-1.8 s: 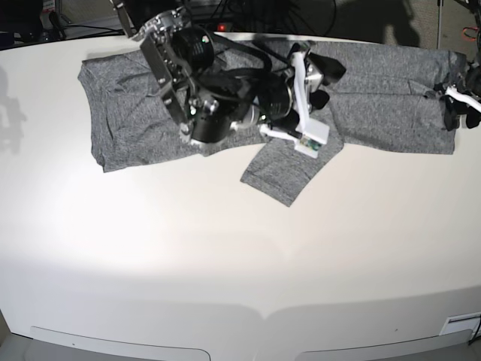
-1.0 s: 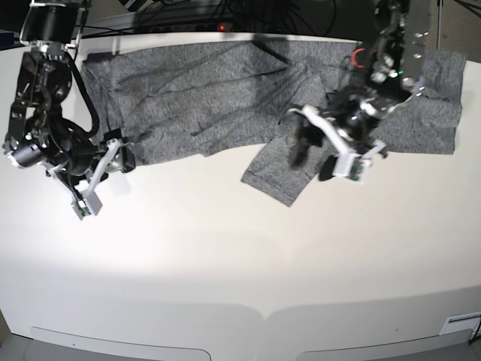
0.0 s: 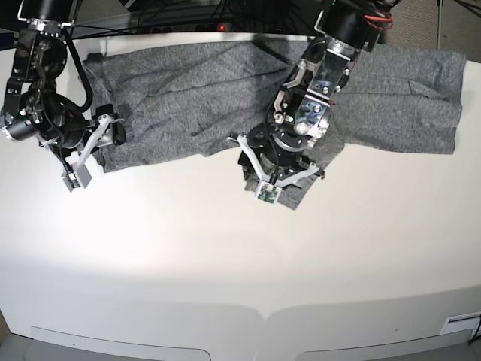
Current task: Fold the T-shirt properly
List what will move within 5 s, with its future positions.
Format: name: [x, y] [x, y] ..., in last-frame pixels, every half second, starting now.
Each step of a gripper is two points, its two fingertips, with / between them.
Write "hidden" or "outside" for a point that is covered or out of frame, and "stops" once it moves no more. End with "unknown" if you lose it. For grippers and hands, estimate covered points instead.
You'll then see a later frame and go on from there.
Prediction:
robot's left gripper: [266, 180]/[245, 169] [269, 169]/[268, 168] [346, 168]/[345, 168] [427, 126]/[426, 127] [435, 100]/[420, 100] outside/[462, 109] [472, 110]/[457, 106] [477, 109]/[468, 111] [448, 105]/[439, 105] [445, 97]/[437, 98] [432, 107]/[424, 108]

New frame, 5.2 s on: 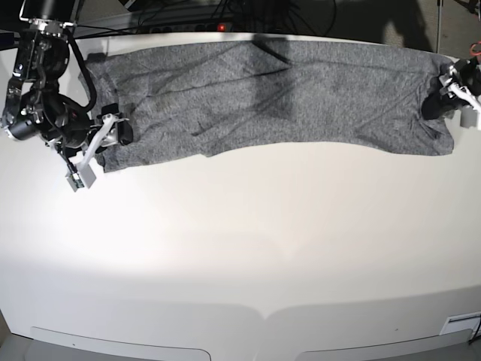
grey T-shirt: [262, 99] [291, 101] [289, 102] [267, 102] [254, 102] [249, 102] stops
robot's left gripper: [428, 111]/[420, 111] [444, 116]/[442, 116] [458, 126]/[456, 126] [396, 125]/[393, 125] [309, 116]/[306, 115] [263, 118]/[244, 105] [302, 132]/[280, 121] [277, 118]/[257, 108] [278, 158]/[256, 146] [287, 126]/[266, 116] [235, 134]/[215, 121]

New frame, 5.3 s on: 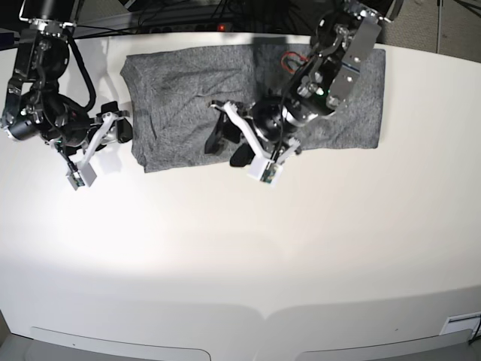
grey T-shirt: [249, 102] [249, 102] [249, 102] [249, 102] [250, 102] [252, 102] [243, 102] [240, 100] [260, 96] [269, 93] [268, 93]
robot's left gripper: [224, 159]/[204, 147] [313, 167]/[289, 155] [408, 134]/[388, 129] [400, 106]/[383, 101] [400, 105]/[382, 101] [400, 104]/[382, 100] [390, 102]/[372, 96] [337, 94]/[320, 87] [322, 92]/[305, 85] [318, 91]/[301, 83] [378, 102]/[361, 95]
robot's right gripper: [129, 147]/[108, 157] [111, 124]/[91, 136] [108, 102]/[91, 109] [137, 103]/[121, 108] [159, 100]/[143, 106] [192, 96]/[181, 103] [141, 125]/[139, 125] [178, 138]/[176, 139] [275, 110]/[274, 112] [330, 97]/[328, 99] [382, 99]/[363, 126]

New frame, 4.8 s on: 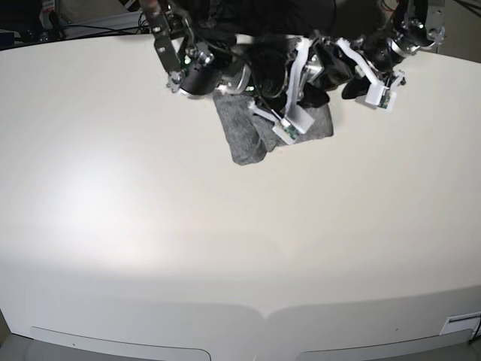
grey T-shirt: [268, 93] [268, 93] [268, 93] [268, 93] [268, 93] [273, 96] [289, 103] [293, 104] stops
robot's left gripper: [338, 94]/[321, 85] [382, 110]/[364, 103] [313, 109]/[293, 92] [242, 105]/[225, 85] [254, 101]/[243, 90] [314, 136]/[313, 136] [361, 140]/[360, 140] [402, 158]/[385, 155] [310, 87]/[299, 76] [291, 76]/[279, 65] [302, 70]/[290, 60]
robot's right gripper: [361, 87]/[342, 111] [340, 142]/[318, 166] [178, 177]/[154, 190] [136, 164]/[112, 173] [136, 165]/[112, 173] [140, 166]/[117, 174] [140, 165]/[117, 174] [140, 165]/[117, 174] [141, 164]/[117, 172] stops

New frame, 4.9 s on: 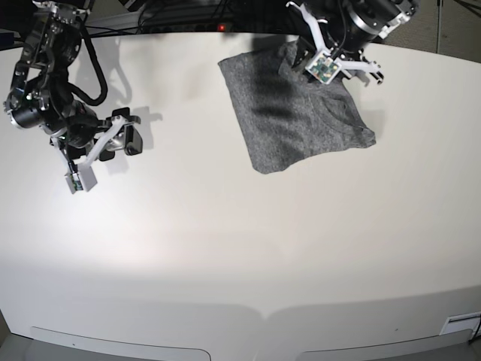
grey T-shirt: [293, 104] [293, 104] [293, 104] [293, 104] [293, 104] [298, 102] [312, 99] [317, 97] [315, 100] [314, 114] [302, 152]
robot's left gripper: [301, 74]/[289, 64] [294, 69]/[293, 67] [306, 69]/[287, 53] [291, 86]/[274, 69] [294, 74]/[283, 64] [316, 60]/[315, 59] [373, 55]/[364, 51] [394, 69]/[385, 67] [343, 54]/[342, 54] [353, 91]/[353, 91] [338, 150]/[338, 150]
robot's right gripper: [141, 160]/[117, 168] [141, 160]/[117, 168] [144, 160]/[120, 168] [142, 157]/[118, 166] [141, 157]/[118, 166] [142, 157]/[119, 166] [143, 157]/[120, 166] [155, 159]/[135, 168] [214, 173]/[213, 174] [220, 180]/[220, 181] [220, 188]/[220, 188]

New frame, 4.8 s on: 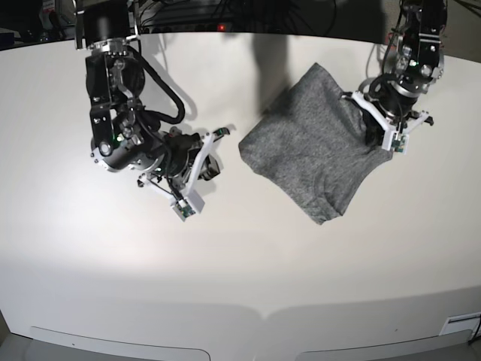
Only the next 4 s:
grey T-shirt: [316, 143] [280, 165] [296, 160] [302, 157] [307, 155] stops
robot's left gripper: [353, 131]/[353, 131] [318, 168]/[318, 168] [337, 198]/[336, 198] [366, 202]/[366, 202] [400, 150]/[400, 150] [429, 79]/[429, 79] [419, 23]/[419, 23] outside [369, 0]/[369, 0]
robot's right gripper: [220, 181]/[220, 182] [221, 179]/[220, 179] [260, 155]/[260, 155] [256, 120]/[255, 120] [183, 142]/[183, 142] [133, 67]/[133, 67] outside outside outside

